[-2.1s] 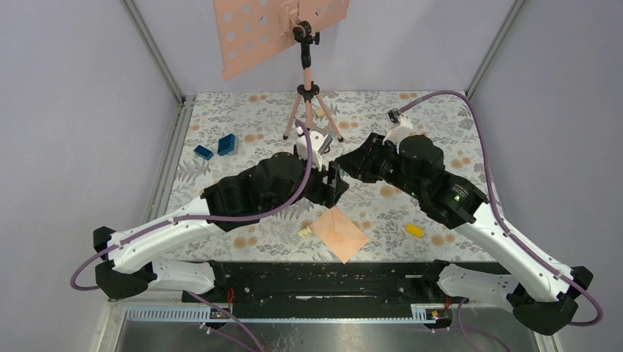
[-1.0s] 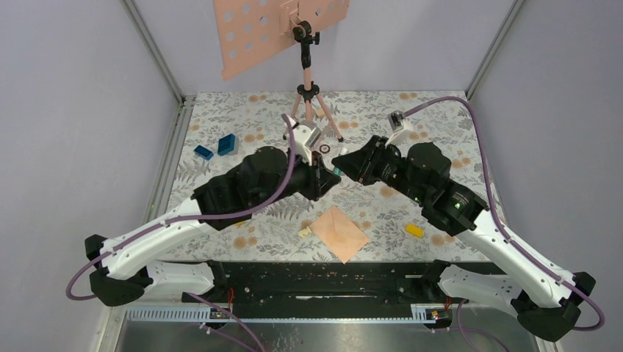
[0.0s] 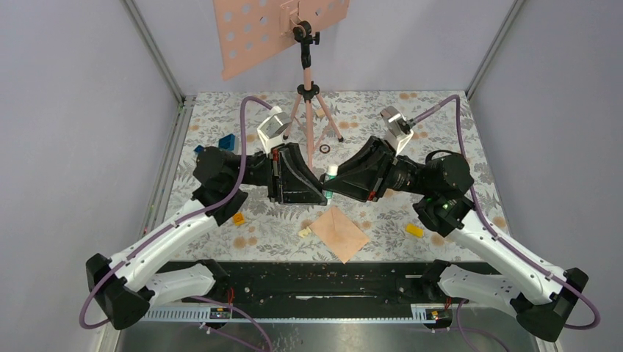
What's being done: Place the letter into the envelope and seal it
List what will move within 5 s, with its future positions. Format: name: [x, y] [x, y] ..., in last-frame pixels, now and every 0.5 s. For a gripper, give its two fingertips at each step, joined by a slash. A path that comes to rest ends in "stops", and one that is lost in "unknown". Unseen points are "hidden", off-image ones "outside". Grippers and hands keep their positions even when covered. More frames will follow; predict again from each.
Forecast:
green and white glue stick: [330, 182] [332, 175] [335, 168] [336, 163] [335, 166] [334, 171] [344, 188] [353, 200] [364, 205] [371, 208] [370, 207]
robot's left gripper: [330, 194]/[328, 197] [327, 160]/[326, 170] [324, 163]/[337, 175] [337, 172]/[345, 179] [337, 172]/[340, 174] [333, 182]/[331, 184] [333, 184]/[327, 187] [303, 152]/[314, 155] [275, 193]/[293, 188] [270, 192]/[287, 189] [275, 191]/[285, 190]
robot's right gripper: [322, 184]/[320, 179] [326, 178]/[327, 175] [331, 162]/[335, 161] [331, 156]/[334, 155] [330, 157]/[333, 156] [325, 169]/[325, 166] [325, 183]/[324, 178] [357, 196]/[360, 193] [364, 203]/[368, 201] stops

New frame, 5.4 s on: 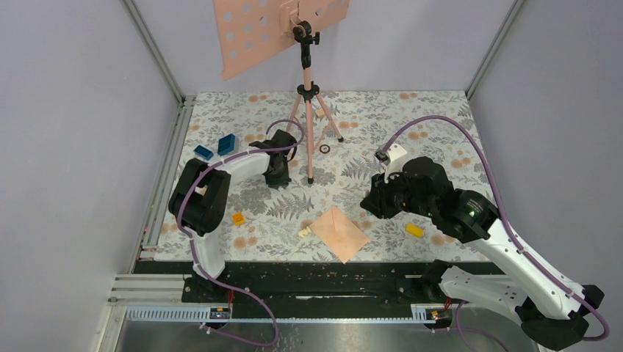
robot's left gripper: [279, 187]/[283, 187] [289, 211]/[293, 211] [292, 215]/[306, 217] [287, 214]/[303, 219] [289, 206]/[305, 220] [290, 207]/[301, 224] [284, 209]/[305, 217] [289, 219]/[311, 215] [294, 219]/[300, 217] [298, 217]/[304, 218] [303, 209]/[310, 217]

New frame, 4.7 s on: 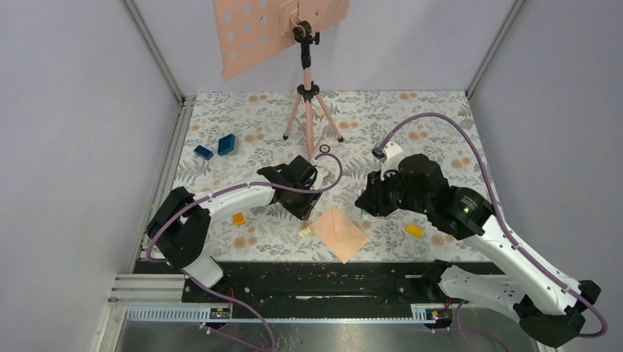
robot's left gripper: [300, 212]/[307, 218] [302, 206]/[311, 215] [306, 204]/[318, 210] [314, 199]/[328, 201] [313, 201]/[328, 198] [314, 211]/[326, 201] [318, 200]/[328, 190] [319, 200]/[327, 191] [319, 200]/[327, 191] [317, 201]/[325, 191] [323, 205]/[332, 196]

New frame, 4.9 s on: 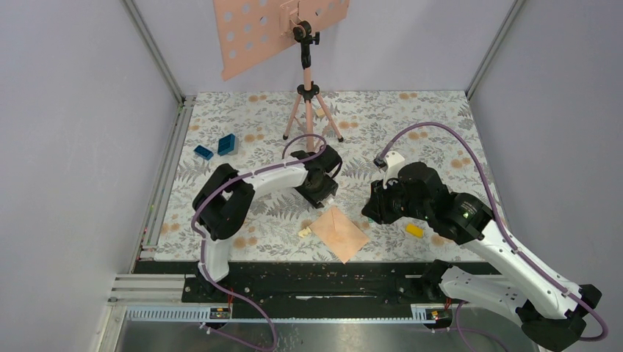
green and white glue stick: hidden hidden hidden [371, 214] hidden hidden hidden hidden [372, 217] [376, 215] [388, 208]
robot's left gripper: [322, 205]/[332, 195] [324, 206]/[330, 199] [324, 203]/[328, 200] [322, 195]/[327, 196] [303, 207]/[308, 209] [300, 208]/[304, 211] [294, 206]/[305, 212] [297, 197]/[310, 202] [297, 199]/[311, 194] [307, 200]/[320, 189] [325, 187]/[337, 179]
robot's right gripper: [364, 210]/[368, 208] [364, 210]/[368, 208] [364, 210]/[368, 208] [364, 210]/[368, 208] [363, 210]/[368, 208] [363, 210]/[367, 208] [363, 211]/[367, 208] [363, 211]/[367, 209] [363, 211]/[367, 209] [364, 211]/[368, 209] [375, 205]/[379, 203]

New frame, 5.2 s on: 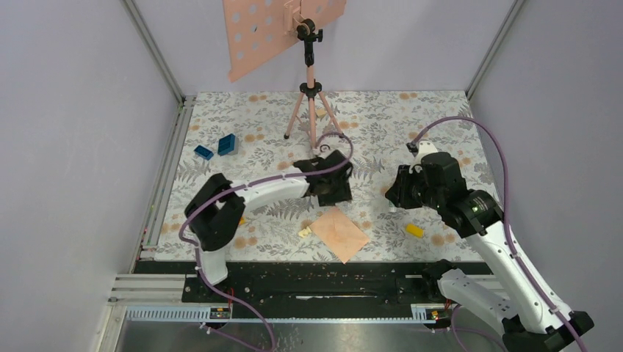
green and white glue stick: [393, 204] [400, 205] [407, 206] [404, 211] [403, 209] [406, 207] [410, 206] hidden hidden [385, 203] [366, 208]
pink tripod music stand: [291, 85] [291, 85] [291, 85] [287, 85] [283, 85] [273, 87] stops
robot's left gripper: [335, 203]/[349, 200] [359, 169]/[373, 169] [348, 141]/[367, 142] [350, 123]/[370, 119] [356, 129]/[369, 119] [365, 136]/[366, 136] [384, 145]/[384, 144] [383, 185]/[384, 185] [370, 209]/[371, 209] [337, 212]/[337, 212] [307, 205]/[308, 205]
robot's right gripper: [388, 194]/[392, 193] [408, 189]/[413, 189] [404, 196]/[408, 197] [401, 202]/[405, 202] [398, 197]/[403, 198] [403, 197]/[407, 197] [409, 195]/[413, 195] [413, 195]/[418, 196] [405, 197]/[410, 198] [382, 196]/[386, 197] [361, 205]/[365, 207]

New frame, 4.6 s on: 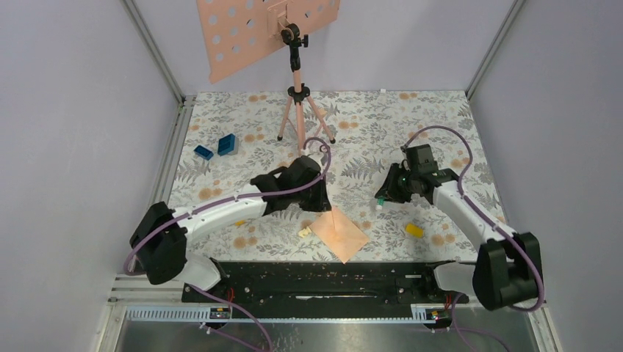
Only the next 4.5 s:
green and white glue stick: [381, 202] [362, 210] [357, 209] stops
robot's left gripper: [330, 208]/[331, 208] [303, 205]/[304, 205] [302, 208]/[302, 208] [302, 208]/[302, 208] [299, 204]/[300, 204] [293, 198]/[294, 198] [280, 188]/[281, 188] [276, 186]/[278, 185] stops
robot's right gripper: [377, 196]/[380, 198] [360, 205]/[364, 207] [357, 205]/[366, 208] [359, 200]/[372, 204] [369, 177]/[383, 181] [377, 120]/[389, 129] [372, 88]/[379, 99] [377, 90]/[380, 101] [390, 87]/[390, 97] [392, 90]/[392, 94]

